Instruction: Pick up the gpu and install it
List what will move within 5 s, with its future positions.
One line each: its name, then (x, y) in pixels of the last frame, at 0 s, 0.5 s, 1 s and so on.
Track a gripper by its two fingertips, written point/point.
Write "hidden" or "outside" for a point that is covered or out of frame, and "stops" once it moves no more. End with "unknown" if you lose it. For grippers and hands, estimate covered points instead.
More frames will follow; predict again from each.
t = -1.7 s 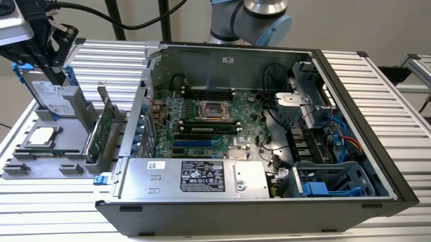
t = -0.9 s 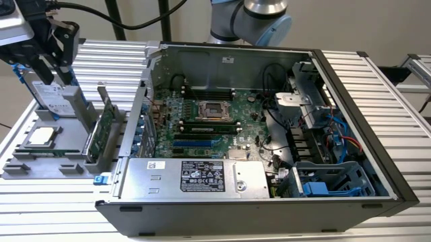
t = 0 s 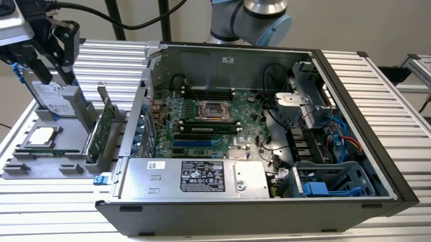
gripper: (84, 76)/(30, 77) (85, 78)/(31, 78) (86, 80)/(33, 80) (86, 81)/(33, 81) (87, 83)/(35, 83) (89, 85)/(37, 85) (91, 88)/(40, 87) (93, 91)/(43, 90) (95, 93)/(45, 92) (96, 96)/(47, 94) (97, 98)/(49, 96)

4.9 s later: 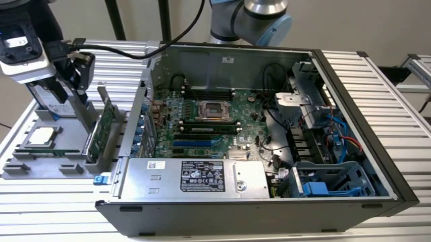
gripper: (97, 98)/(48, 96) (97, 99)/(49, 97) (97, 99)/(49, 97) (98, 101)/(50, 98) (99, 102)/(51, 100) (99, 103)/(52, 101) (100, 104)/(53, 102) (100, 104)/(53, 102) (100, 105)/(53, 103) (101, 107)/(55, 105) (102, 108)/(55, 106)

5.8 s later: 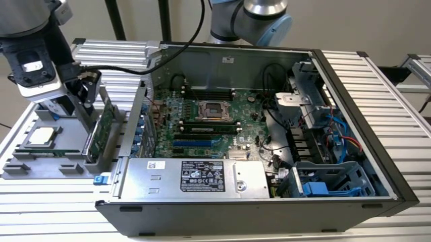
gripper: (102, 110)/(57, 108) (103, 111)/(57, 109) (103, 112)/(58, 110) (103, 113)/(58, 111) (104, 114)/(59, 112) (104, 114)/(59, 113) (105, 116)/(60, 114) (105, 117)/(61, 115) (106, 118)/(62, 116) stops

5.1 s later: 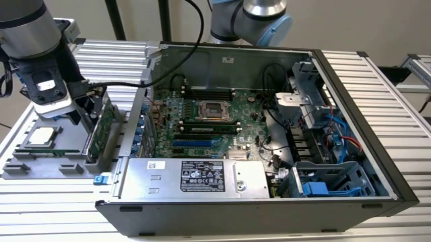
gripper: (107, 120)/(64, 119) (108, 122)/(65, 120) (108, 123)/(66, 121) (109, 124)/(67, 122) (109, 124)/(67, 123) (110, 125)/(68, 124) (110, 126)/(68, 124) (111, 127)/(69, 125) (111, 128)/(70, 126) stops

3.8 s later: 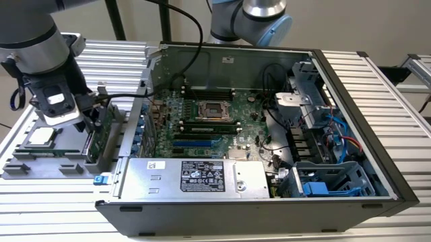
gripper: (111, 128)/(70, 126) (111, 129)/(70, 127) (112, 129)/(71, 127) (113, 130)/(72, 128) (113, 131)/(73, 130) (114, 132)/(74, 131) (114, 133)/(75, 131) (115, 133)/(75, 131) (104, 135)/(88, 134) (97, 136)/(97, 136) (97, 136)/(97, 136)

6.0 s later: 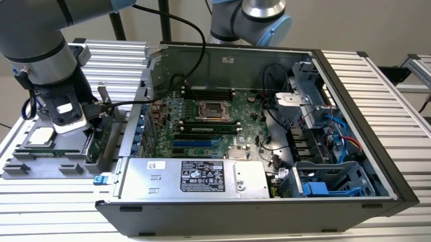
green graphics card: (100, 128) (100, 128) (100, 127) (99, 126) (98, 124) (97, 123) (97, 122) (97, 121) stops
gripper: (97, 136)/(97, 136) (97, 136)/(97, 136) (97, 135)/(97, 135) (96, 134)/(96, 134) (95, 132)/(95, 132) (94, 130)/(94, 130) (93, 129)/(93, 129) stops

